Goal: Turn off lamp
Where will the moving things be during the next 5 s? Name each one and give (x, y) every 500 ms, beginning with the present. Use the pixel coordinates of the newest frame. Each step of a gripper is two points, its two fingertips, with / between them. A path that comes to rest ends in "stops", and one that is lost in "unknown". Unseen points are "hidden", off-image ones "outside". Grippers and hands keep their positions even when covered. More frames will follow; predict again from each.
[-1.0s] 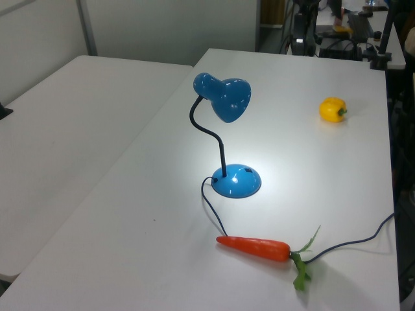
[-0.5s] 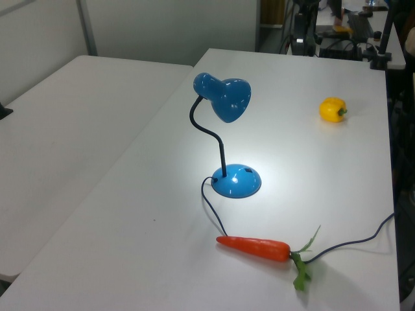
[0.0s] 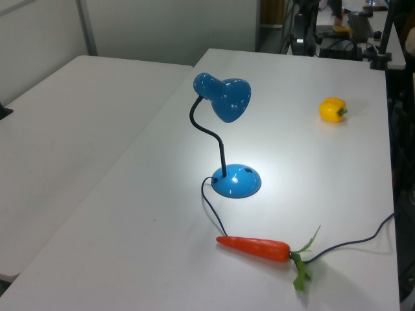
gripper: (309, 37)/(301, 50) (307, 44)/(303, 50) (304, 49)/(304, 49) (293, 71)/(293, 71) (272, 114)/(272, 114) (263, 140)/(263, 140) (260, 159)/(260, 159) (256, 166)/(256, 166) (250, 169)/(250, 169) (249, 169)/(249, 169) (263, 172)/(263, 172)

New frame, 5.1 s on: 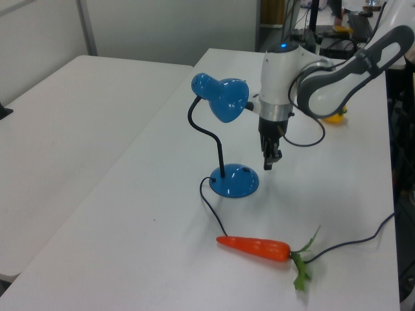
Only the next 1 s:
gripper: (266, 170)/(266, 171) (288, 129)/(288, 129) (300, 72)/(300, 72)

